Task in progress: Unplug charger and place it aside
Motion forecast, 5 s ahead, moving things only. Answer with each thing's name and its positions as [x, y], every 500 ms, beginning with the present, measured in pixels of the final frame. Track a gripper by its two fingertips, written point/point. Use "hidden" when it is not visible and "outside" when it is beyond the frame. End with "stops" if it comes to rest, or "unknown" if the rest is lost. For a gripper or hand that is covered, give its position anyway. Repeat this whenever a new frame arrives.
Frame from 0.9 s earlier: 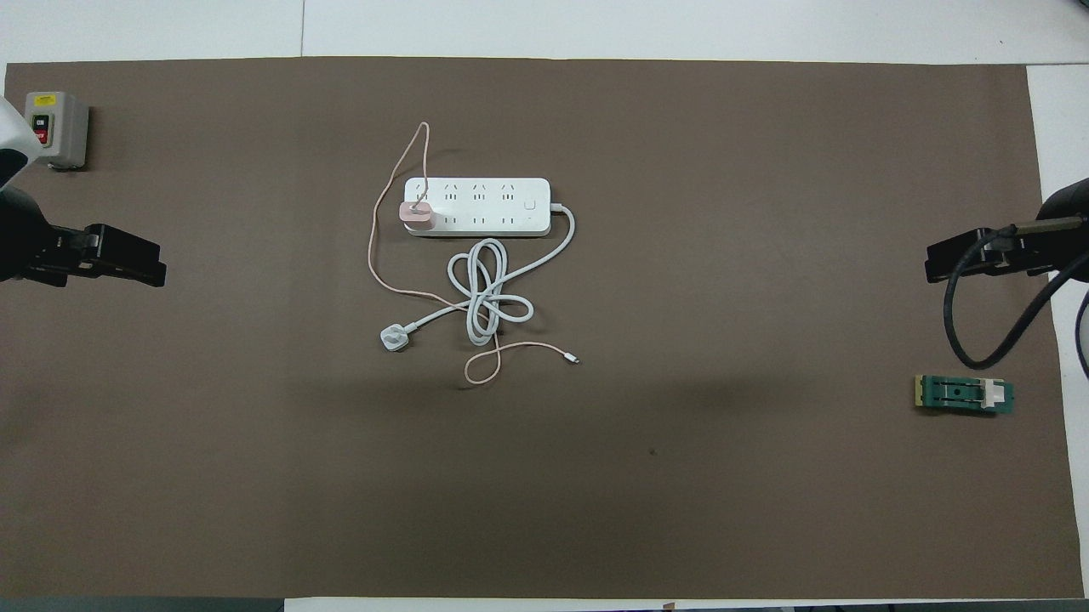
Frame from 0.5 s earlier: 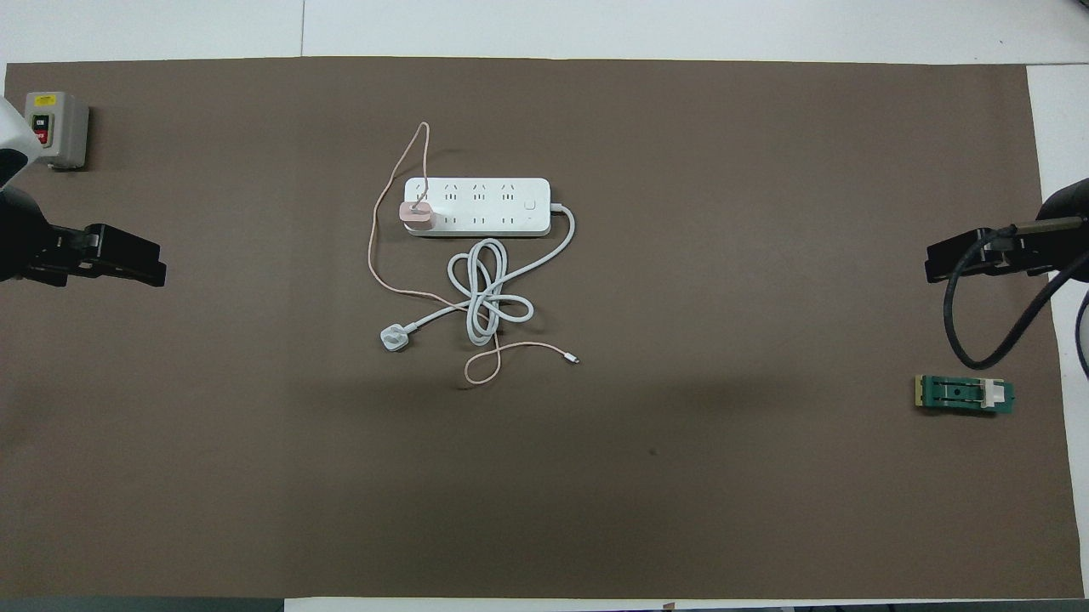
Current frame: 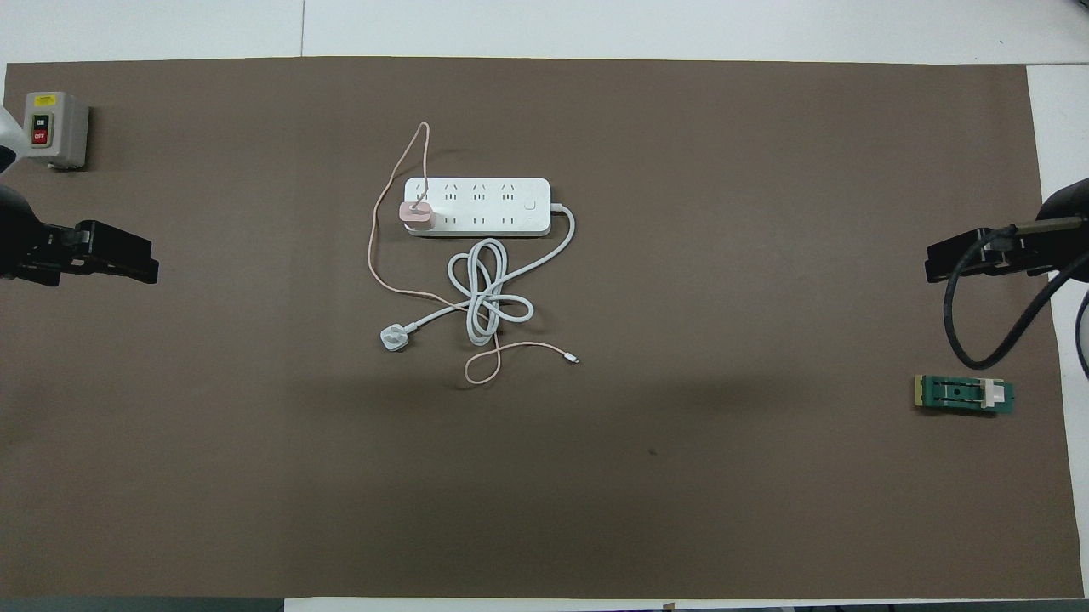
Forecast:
pink charger: [415, 214] [415, 214] [415, 214] [415, 214] [415, 214] [415, 214] [415, 214] [415, 214] [409, 213] [359, 200] [231, 204]
robot's left gripper: [146, 271]/[54, 275] [163, 238]/[78, 278] [279, 193]/[235, 257] [367, 162]/[356, 225] [399, 166]/[394, 226] [412, 183]/[408, 241] [417, 207]/[415, 225] [417, 207]/[415, 225] [417, 207]/[415, 225] [371, 190]/[368, 209] [209, 201]/[197, 220]
robot's right gripper: [1026, 264]/[933, 271] [954, 290]/[871, 274] [721, 296]/[677, 235] [570, 265]/[557, 199] [506, 230]/[507, 171] [511, 239]/[504, 184] [517, 234]/[507, 178] stops

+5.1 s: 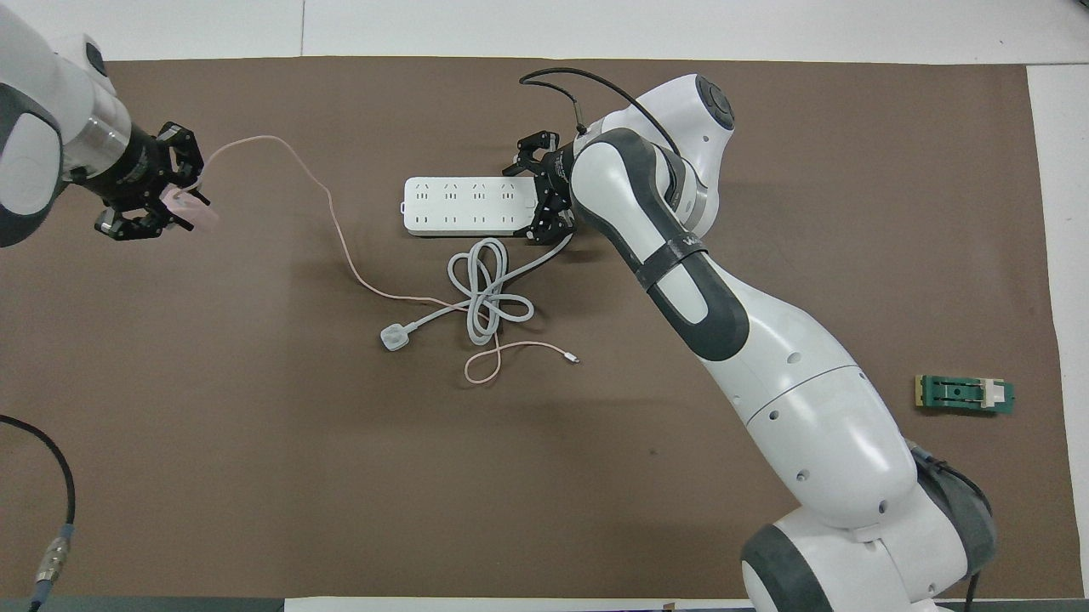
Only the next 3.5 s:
pink charger: [191, 207] [202, 259] [218, 269] stops
robot's left gripper: [179, 211]/[166, 229] [145, 216]/[102, 253] [145, 198]/[66, 228] [155, 256]/[60, 271] [159, 267]/[68, 270] [154, 267]/[61, 272] [166, 269]/[75, 273] [145, 271]/[54, 273]
robot's right gripper: [518, 231]/[507, 175] [598, 176]/[586, 112] [754, 182]/[698, 132] [967, 147]/[885, 145] [1042, 184]/[951, 193] [1053, 246]/[963, 255] [1035, 264]/[945, 273] [1035, 265]/[944, 274]

